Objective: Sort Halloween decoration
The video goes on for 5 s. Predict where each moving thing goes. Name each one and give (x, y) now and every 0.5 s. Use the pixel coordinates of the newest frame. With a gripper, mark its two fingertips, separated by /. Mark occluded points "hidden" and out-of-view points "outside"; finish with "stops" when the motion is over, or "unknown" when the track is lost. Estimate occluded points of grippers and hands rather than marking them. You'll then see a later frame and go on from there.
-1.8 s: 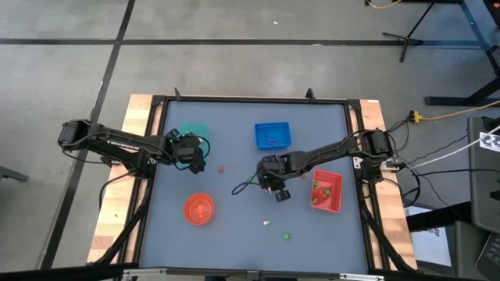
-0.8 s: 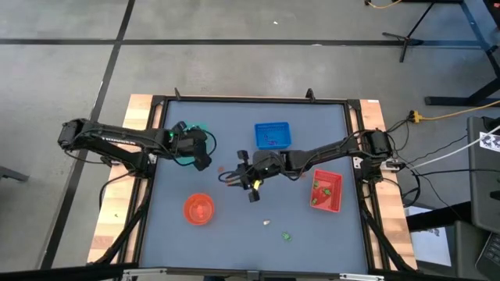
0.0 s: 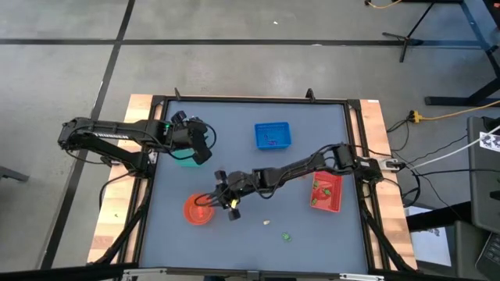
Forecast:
small orange pumpkin: (200, 202) (199, 205) (200, 210) stops
robot's left gripper: (202, 128)/(208, 137) (202, 128)/(208, 137) (203, 128)/(208, 137) (203, 129)/(209, 138) (209, 141)/(213, 150) (218, 158)/(221, 167) (221, 169)/(223, 179) (220, 165)/(222, 173) (223, 164)/(225, 173) (222, 167)/(223, 176) (220, 168)/(222, 175)
robot's right gripper: (210, 205)/(208, 200) (210, 206)/(209, 200) (212, 210)/(208, 197) (228, 205)/(224, 191) (265, 194)/(260, 179) (292, 186)/(288, 169) (299, 180)/(297, 164) (290, 193)/(289, 178) (289, 197)/(287, 182) stops

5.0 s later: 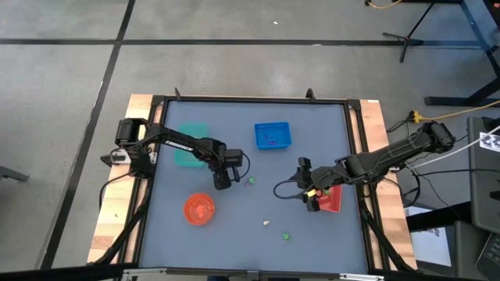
robot's left gripper: (220, 168)/(222, 175) (220, 170)/(221, 174) (225, 168)/(226, 172) (220, 191)/(220, 195) (204, 208)/(204, 212) (201, 208)/(203, 217) (222, 212)/(223, 224) (247, 207)/(247, 220) (255, 184)/(256, 195) (249, 177)/(249, 188) (250, 178)/(250, 188)

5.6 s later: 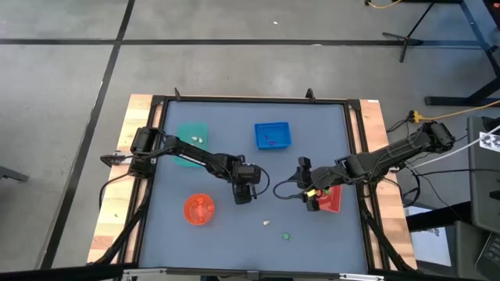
robot's left gripper: (247, 178)/(248, 188) (247, 178)/(248, 188) (248, 180)/(248, 186) (248, 181)/(248, 185) (248, 182)/(248, 184) (248, 183)/(248, 183) (248, 183)/(248, 183) (249, 182)/(249, 182) (258, 170)/(258, 170) (264, 148)/(264, 148) (264, 140)/(264, 140)

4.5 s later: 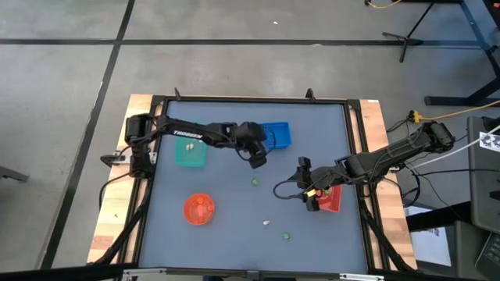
robot's left gripper: (264, 148)/(264, 148) (264, 140)/(264, 140) (262, 134)/(263, 137) (263, 136)/(264, 142) (247, 148)/(248, 154) (236, 167)/(237, 175) stops
robot's right gripper: (289, 196)/(287, 182) (289, 196)/(287, 182) (289, 196)/(287, 182) (284, 197)/(282, 182) (267, 187)/(269, 172) (257, 181)/(260, 168) (254, 183)/(257, 171) (253, 186)/(256, 174) (253, 185)/(256, 175) (254, 183)/(255, 179) (254, 182)/(255, 180)

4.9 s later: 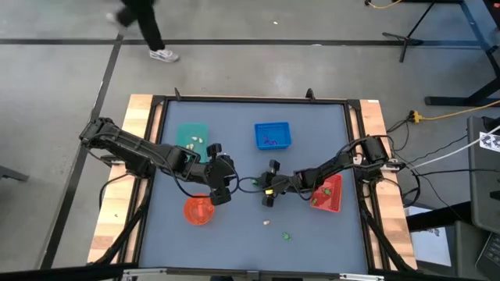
small green decoration: (255, 182) (257, 179) (285, 179) (318, 182) (325, 194) (325, 194) (325, 194) hidden hidden hidden hidden
robot's left gripper: (236, 170)/(237, 177) (236, 170)/(237, 177) (236, 170)/(237, 177) (245, 171)/(246, 178) (255, 183)/(255, 190) (263, 197)/(262, 206) (269, 204)/(268, 214) (268, 212)/(267, 222) (269, 217)/(267, 227) stops
robot's right gripper: (254, 182)/(255, 180) (254, 180)/(254, 177) (281, 184)/(281, 182) (319, 195)/(319, 192) (326, 200)/(326, 197) (328, 204)/(327, 197) (326, 203)/(325, 194) (322, 201)/(322, 192) stops

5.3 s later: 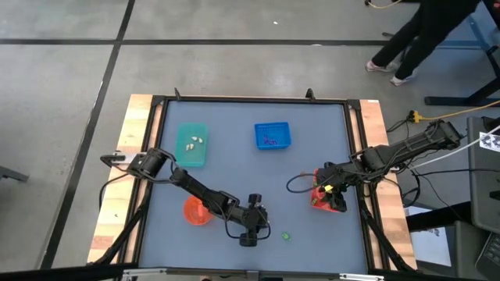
small white skull: (266, 222) (266, 222) (266, 222) (267, 220) (271, 212) hidden hidden hidden hidden (195, 157) (195, 157)
robot's left gripper: (268, 220)/(267, 227) (267, 222)/(267, 226) (267, 222)/(267, 225) (268, 222)/(267, 224) (269, 206)/(269, 208) (230, 159)/(230, 161) (196, 136)/(196, 138) (187, 141)/(189, 145) (205, 143)/(209, 149) (209, 144)/(213, 149) (213, 139)/(217, 145)
robot's right gripper: (321, 202)/(320, 193) (321, 202)/(320, 193) (321, 202)/(320, 193) (321, 202)/(320, 193) (320, 202)/(320, 193) (320, 202)/(319, 193) (320, 202)/(319, 193) (318, 200)/(318, 191) (302, 188)/(303, 178) (297, 173)/(300, 165) (298, 173)/(301, 165)

